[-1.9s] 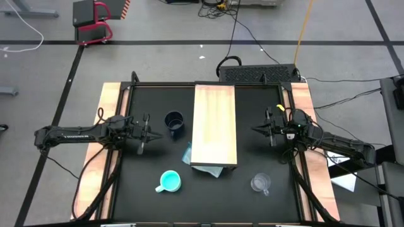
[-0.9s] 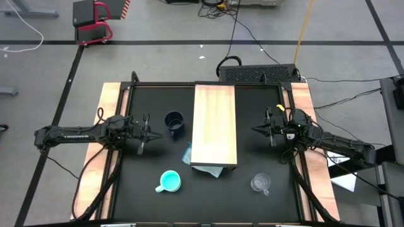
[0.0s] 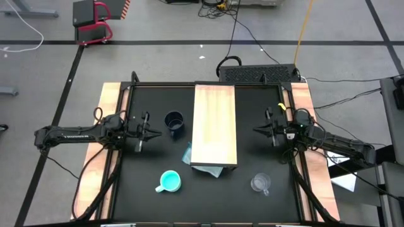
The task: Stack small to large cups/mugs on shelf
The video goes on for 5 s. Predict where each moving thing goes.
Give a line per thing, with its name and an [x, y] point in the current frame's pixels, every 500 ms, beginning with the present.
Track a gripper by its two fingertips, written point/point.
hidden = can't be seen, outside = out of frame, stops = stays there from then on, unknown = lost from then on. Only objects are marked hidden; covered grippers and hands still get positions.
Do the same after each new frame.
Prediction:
right gripper: [253, 129]/[253, 130] [259, 135]/[259, 136] [269, 148]/[270, 149] [268, 154]/[269, 155] [268, 161]/[269, 162] [266, 163]/[270, 167] [264, 165]/[271, 173] [261, 166]/[271, 177] [255, 171]/[265, 181] [252, 174]/[263, 184] [252, 176]/[263, 185]

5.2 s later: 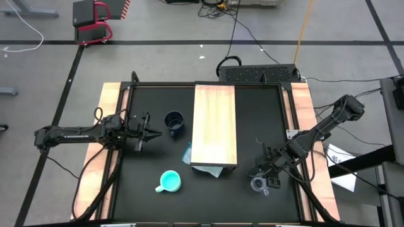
clear plastic cup: [261, 183] [261, 183] [261, 183] [261, 182] [259, 184] [259, 184] [261, 185] [254, 177] [252, 170] [250, 161] [242, 147]
right gripper: [252, 176]/[263, 185] [252, 176]/[263, 185] [253, 177]/[263, 185] [256, 177]/[264, 183] [258, 175]/[262, 179] [258, 175]/[261, 178] [259, 175]/[261, 177] [254, 168]/[256, 170] [251, 160]/[253, 162] [250, 150]/[251, 152] [241, 136]/[243, 138]

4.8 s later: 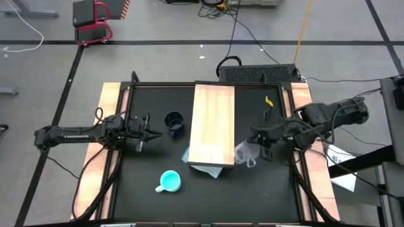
clear plastic cup: [247, 153] [235, 138] [226, 142] [221, 146] stops
right gripper: [246, 141]/[247, 143] [234, 129]/[235, 131] [226, 132]/[227, 134] [220, 135]/[221, 137] [219, 138]/[220, 140] [219, 139]/[220, 141] [219, 139]/[221, 141] [220, 139]/[221, 141] [219, 137]/[221, 143] [218, 133]/[220, 145] [222, 127]/[225, 140]

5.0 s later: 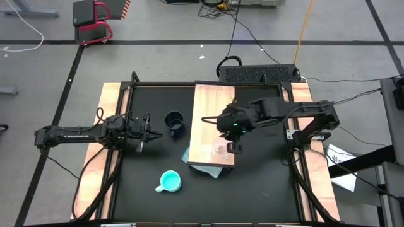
left gripper: [163, 134]/[163, 136] [163, 134]/[163, 135] [163, 134]/[163, 135] [163, 135]/[163, 136] [163, 136]/[163, 137] [163, 136]/[163, 137] [162, 140]/[162, 141] [161, 145]/[161, 147] [164, 152]/[163, 153] [170, 155]/[163, 165] [172, 160]/[162, 173]
right gripper: [222, 127]/[225, 140] [231, 135]/[233, 143] [241, 143]/[242, 146] [245, 149]/[245, 150] [245, 154]/[246, 155] stops

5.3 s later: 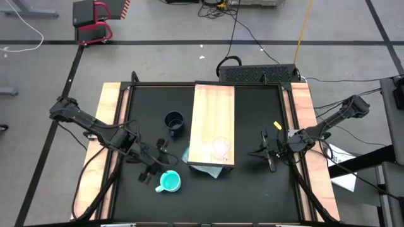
left gripper: [171, 164]/[160, 175] [175, 168]/[165, 178] [176, 170]/[168, 180] [176, 170]/[168, 179] [176, 170]/[168, 178] [176, 170]/[167, 178] [175, 170]/[166, 178] [175, 170]/[166, 178] [172, 173]/[167, 177] [168, 174]/[166, 176] [167, 171]/[165, 173]

